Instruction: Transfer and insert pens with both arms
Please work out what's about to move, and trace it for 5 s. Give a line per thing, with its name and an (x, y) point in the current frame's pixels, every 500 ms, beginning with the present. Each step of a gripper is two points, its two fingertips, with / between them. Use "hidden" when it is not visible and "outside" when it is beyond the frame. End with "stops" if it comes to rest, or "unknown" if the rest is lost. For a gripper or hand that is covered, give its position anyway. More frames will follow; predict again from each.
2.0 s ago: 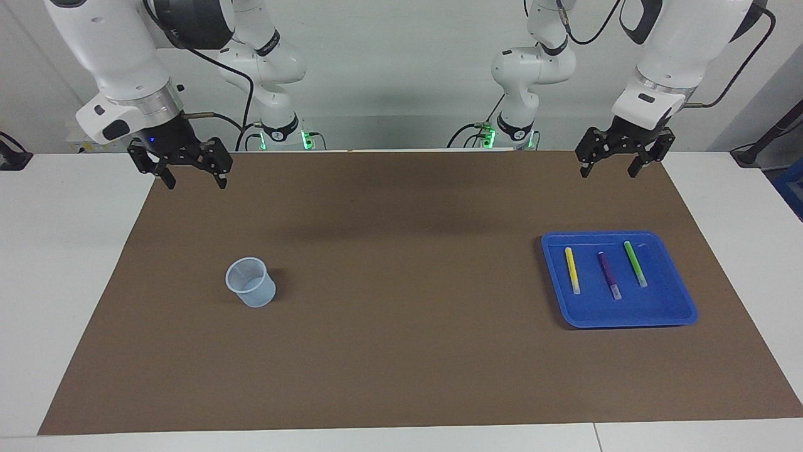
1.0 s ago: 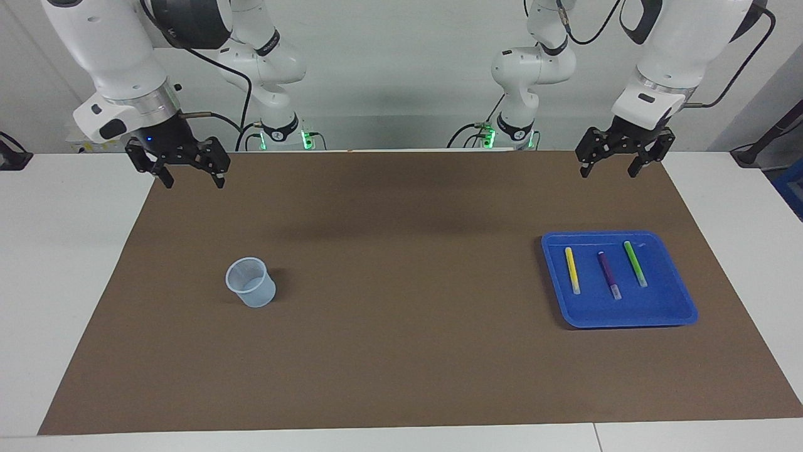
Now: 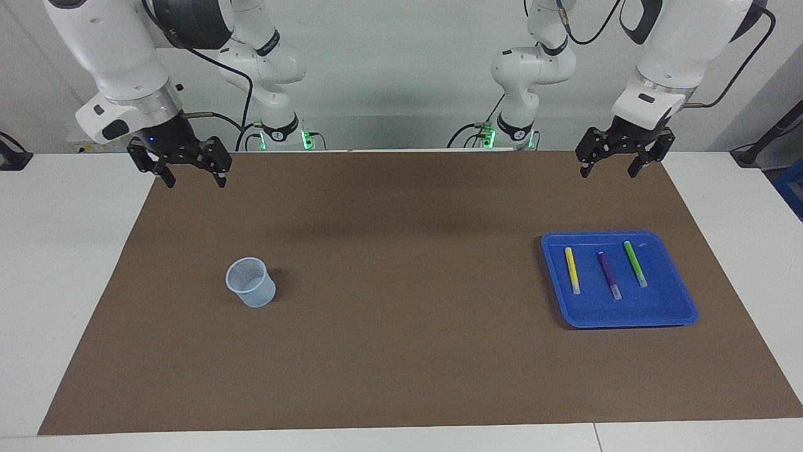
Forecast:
robot's left gripper: (587, 174)/(631, 173) (587, 174)/(631, 173) (587, 174)/(631, 173) (587, 174)/(631, 173) (587, 174)/(631, 173) (587, 174)/(631, 173) (594, 173)/(639, 173) (596, 182)/(641, 183) (585, 207)/(627, 208) (566, 244)/(602, 246) (572, 275)/(605, 277)

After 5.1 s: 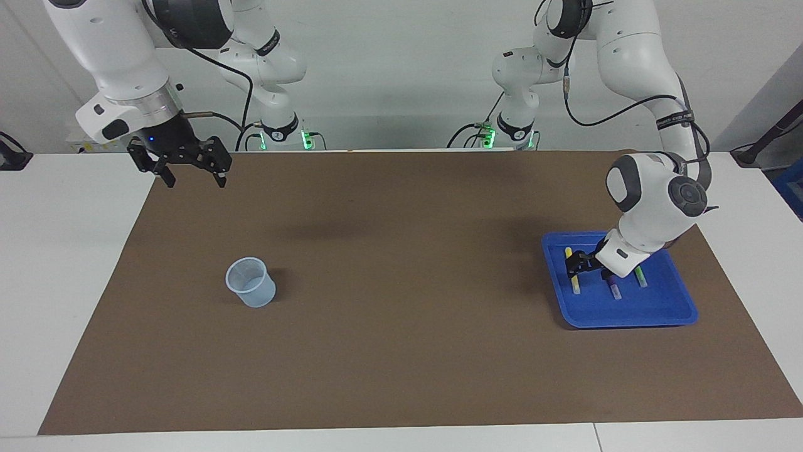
yellow pen: (572, 270) (572, 270) (572, 270) (571, 270) (577, 268) (589, 260) (551, 247) (491, 240) (435, 235) (406, 229) (392, 226)
robot's left gripper: (570, 276)/(600, 277) (567, 278)/(592, 278) (562, 278)/(583, 279) (570, 278)/(576, 278) (577, 276)/(583, 276) (590, 264)/(596, 263) (540, 254)/(544, 252) (477, 245)/(479, 240) (440, 246)/(440, 240) (406, 238)/(406, 232) (398, 236)/(397, 230)
robot's right gripper: (174, 184)/(221, 184) (174, 184)/(221, 184) (174, 184)/(221, 184) (174, 184)/(221, 184) (178, 179)/(225, 179) (212, 176)/(260, 172) (263, 182)/(307, 173) (313, 189)/(353, 182) (344, 195)/(380, 190) (366, 207)/(396, 201) (371, 222)/(401, 215)

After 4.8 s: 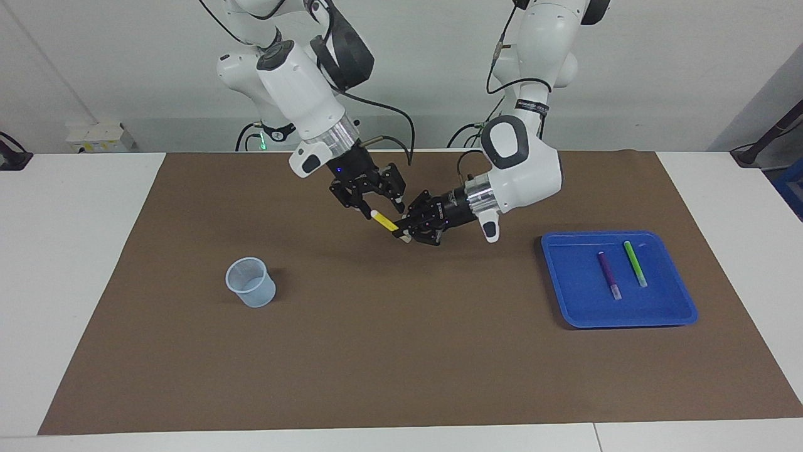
yellow pen: (391, 226) (393, 226) (394, 226) (394, 227) (376, 229) (307, 234) (255, 247) (244, 257) (242, 260) (248, 270) (253, 277)
robot's left gripper: (395, 236)/(395, 230) (397, 235)/(397, 229) (398, 235)/(398, 229) (400, 241)/(397, 223) (407, 239)/(405, 209) (420, 237)/(424, 212) (443, 235)/(460, 216) (482, 236)/(510, 225) (530, 242)/(566, 241) (572, 252)/(607, 252) (595, 270)/(629, 269)
robot's right gripper: (372, 217)/(401, 211) (374, 224)/(398, 217) (381, 225)/(389, 223) (382, 225)/(389, 222) (371, 228)/(378, 225) (297, 230)/(304, 226) (236, 243)/(244, 239) (230, 256)/(239, 252) (232, 258)/(240, 255) (227, 257)/(240, 252) (205, 258)/(247, 242)

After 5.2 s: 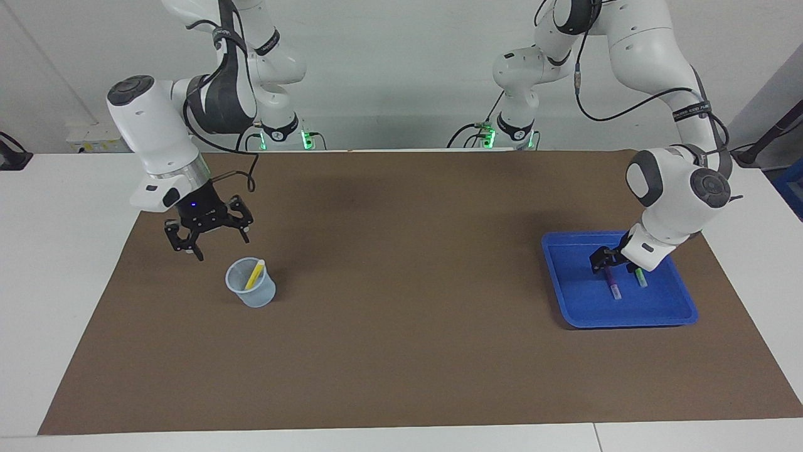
purple pen: (609, 275) (609, 275) (609, 275) (609, 275) (609, 275) (607, 275) (599, 269) (574, 260) (520, 249) (472, 240) (450, 236)
robot's left gripper: (597, 272)/(629, 270) (603, 277)/(631, 277) (603, 280)/(625, 281) (601, 280)/(620, 281) (601, 280)/(616, 281) (605, 280)/(611, 280) (606, 276)/(612, 277) (566, 265)/(571, 264) (521, 257)/(524, 254) (474, 247)/(476, 242) (439, 243)/(440, 238)
robot's right gripper: (204, 258)/(246, 242) (228, 248)/(271, 233) (276, 230)/(316, 218) (337, 215)/(375, 202) (379, 221)/(416, 209) (397, 220)/(432, 208) (405, 218)/(438, 206) (407, 217)/(440, 207) (416, 212)/(448, 203) (418, 214)/(449, 205) (423, 215)/(449, 206)

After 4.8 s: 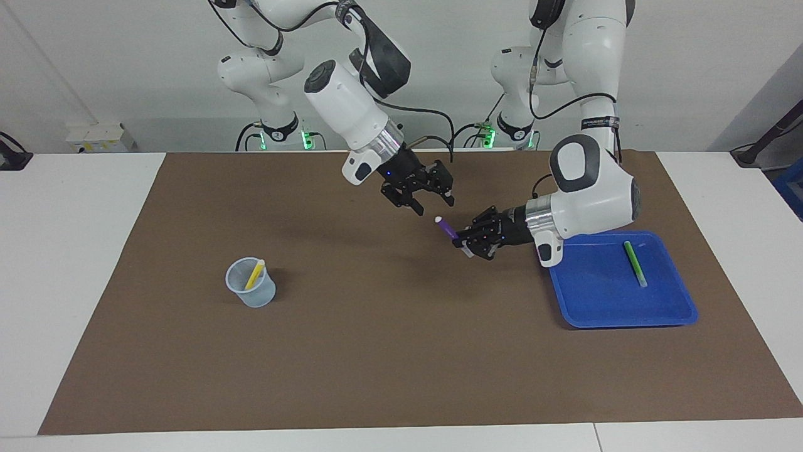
purple pen: (454, 237) (445, 235) (435, 232) (434, 232) (434, 233) (424, 235) (374, 234) (295, 239) (242, 247) (232, 253) (234, 262)
robot's left gripper: (456, 245)/(457, 239) (438, 243)/(439, 237) (437, 240)/(438, 234) (435, 239)/(436, 234) (435, 239)/(436, 234) (441, 244)/(443, 221) (468, 245)/(479, 220) (508, 247)/(532, 234) (558, 252)/(593, 249) (599, 262)/(636, 260) (621, 265)/(651, 262)
robot's right gripper: (423, 213)/(451, 204) (417, 220)/(443, 211) (409, 230)/(429, 222) (414, 229)/(428, 223) (421, 226)/(428, 223) (418, 228)/(425, 225) (372, 228)/(380, 225) (274, 234)/(282, 229) (229, 242)/(236, 237) (221, 246)/(228, 241) (224, 249)/(230, 243)

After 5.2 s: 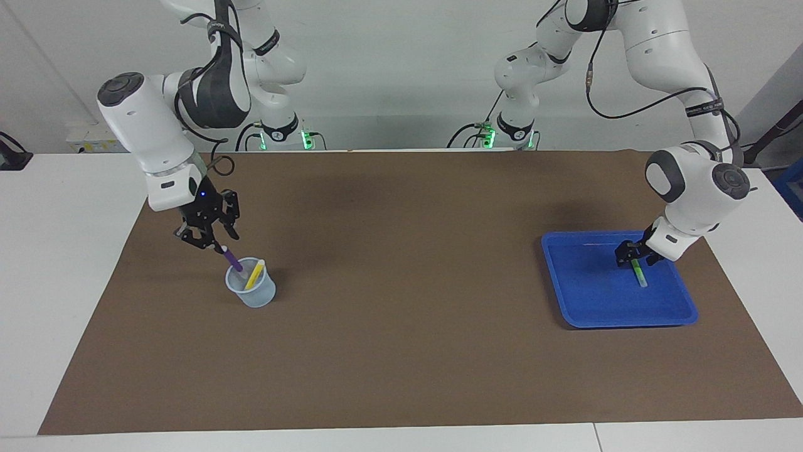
green pen: (635, 264) (635, 264) (635, 264) (632, 262) (623, 261) (583, 254) (523, 242) (486, 235) (453, 230) (440, 230) (443, 231)
robot's left gripper: (621, 265)/(649, 263) (626, 266)/(649, 266) (626, 268)/(644, 268) (631, 268)/(637, 268) (633, 269)/(639, 268) (580, 260)/(584, 258) (521, 249)/(524, 246) (484, 243)/(486, 238) (456, 238)/(457, 233) (441, 238)/(442, 232) (445, 239)/(445, 233)
robot's right gripper: (222, 252)/(235, 239) (212, 256)/(243, 228) (264, 249)/(293, 221) (314, 229)/(349, 208) (360, 215)/(397, 204) (395, 212)/(429, 204) (424, 213)/(454, 209) (427, 220)/(455, 217) (428, 224)/(453, 222) (430, 225)/(452, 222) (436, 228)/(443, 227)

